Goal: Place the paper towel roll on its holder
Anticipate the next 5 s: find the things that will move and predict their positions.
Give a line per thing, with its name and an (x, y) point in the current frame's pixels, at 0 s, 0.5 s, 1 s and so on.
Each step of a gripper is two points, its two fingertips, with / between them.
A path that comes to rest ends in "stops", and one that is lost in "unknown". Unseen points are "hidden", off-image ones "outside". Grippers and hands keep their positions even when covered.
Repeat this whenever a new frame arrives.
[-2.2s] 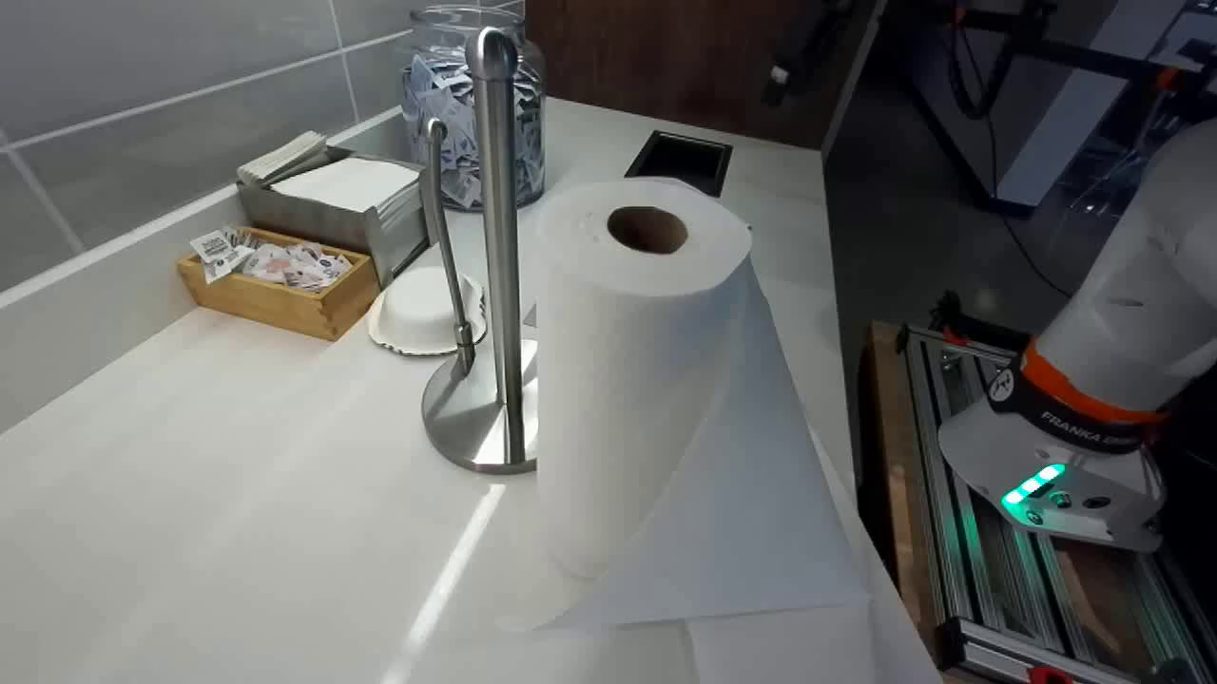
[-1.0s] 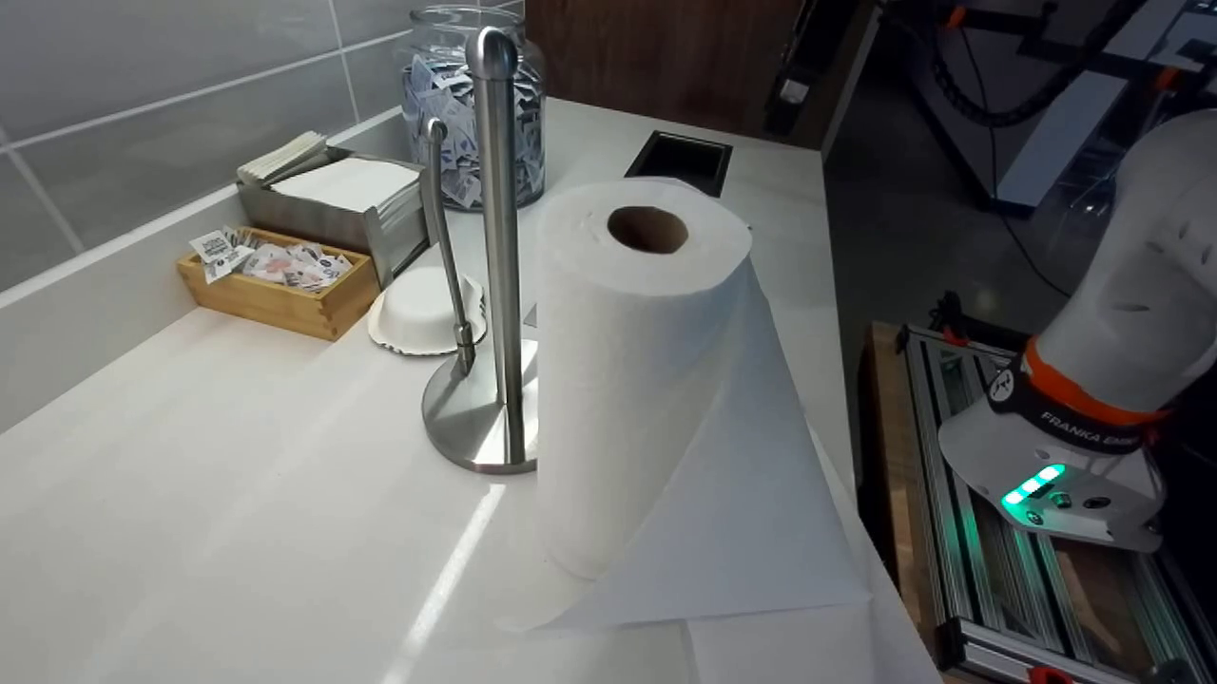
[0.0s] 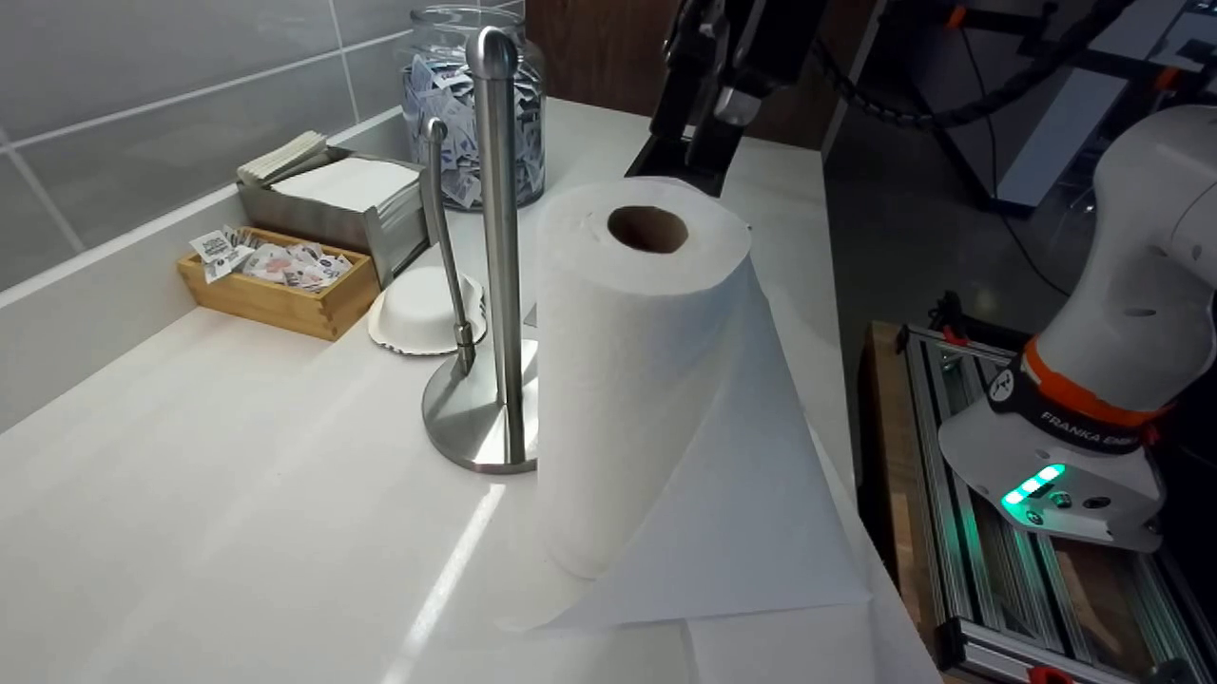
white paper towel roll: (641, 388) (641, 388) (641, 388) (640, 386) (638, 348) (637, 294) (638, 210) (628, 90) (596, 13) (587, 6) (577, 0)
black robot gripper: (704, 175)/(662, 137) (684, 203)/(640, 162) (660, 227)/(625, 179) (641, 236)/(617, 190) (645, 178)/(627, 141) (658, 86)/(638, 55) (666, 30)/(645, 4) outside outside outside outside

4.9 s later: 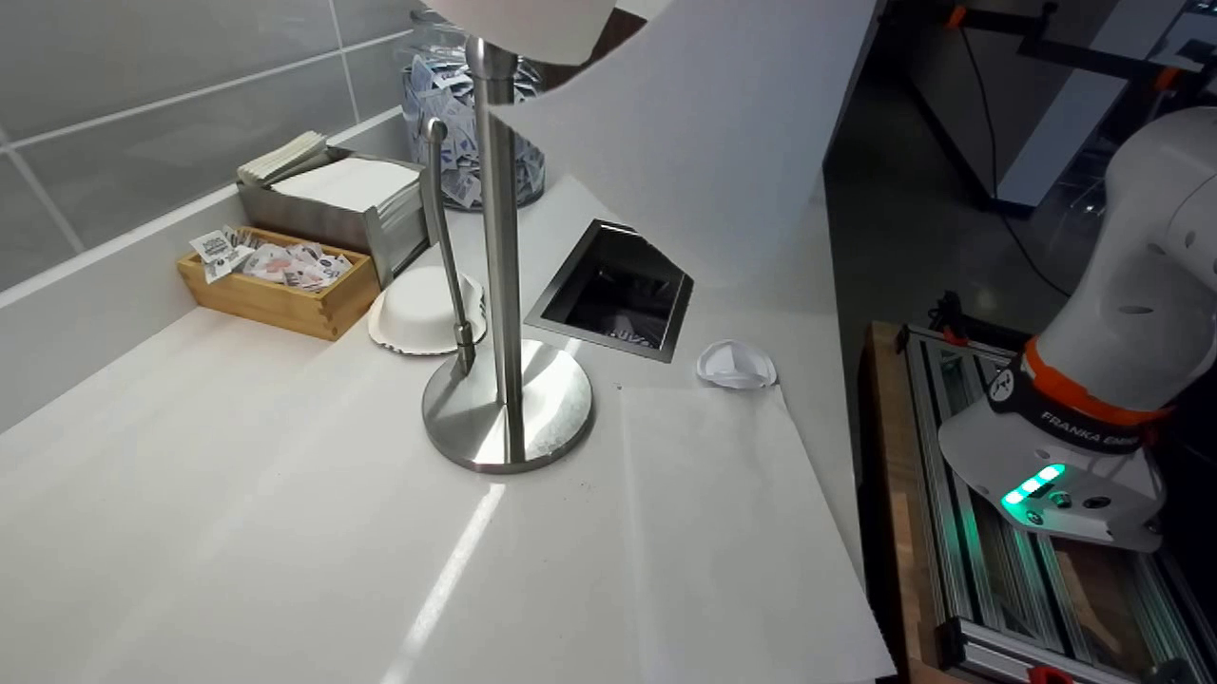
white paper towel roll: (580, 0) (567, 0) (553, 0) (544, 0) (534, 0) (531, 0) (530, 0) (518, 0) (516, 0) (520, 0) (533, 2)
steel paper towel holder: (502, 285) (502, 285) (502, 285) (502, 285) (502, 285) (503, 285) (503, 285) (503, 285) (504, 285) (509, 285) (527, 284)

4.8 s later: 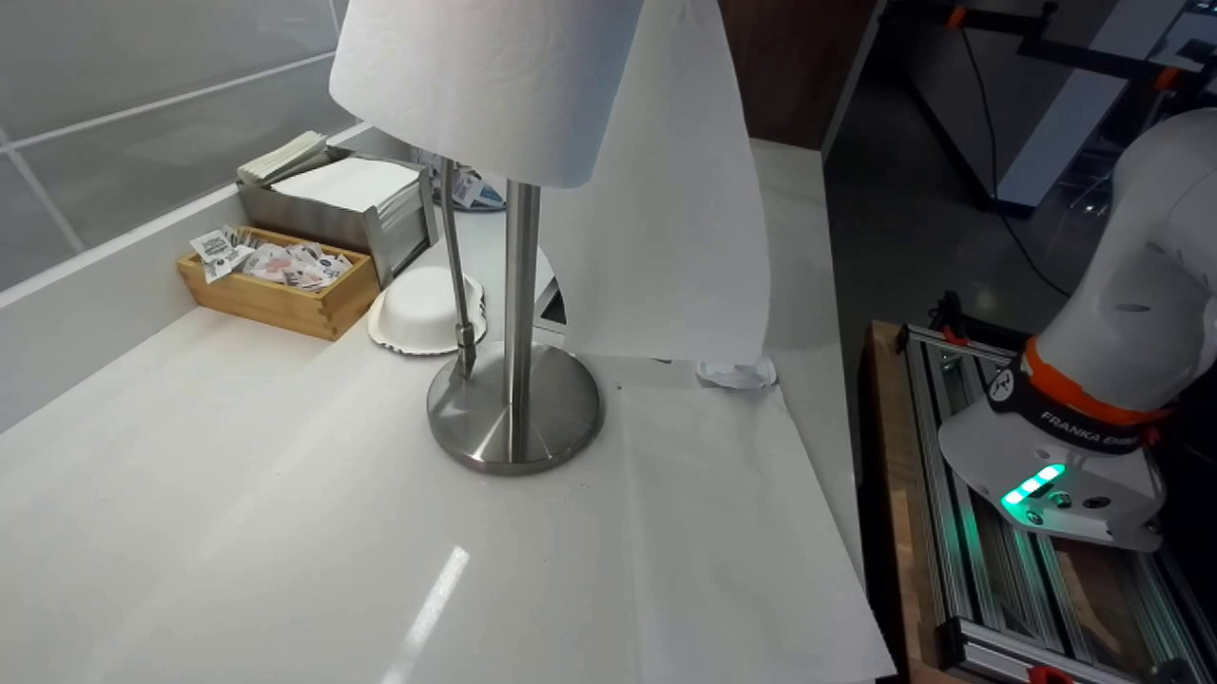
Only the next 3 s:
white paper towel roll: (529, 0) (539, 6) (546, 85) (548, 263) stops
steel paper towel holder: (515, 285) (545, 283) (563, 281) stops

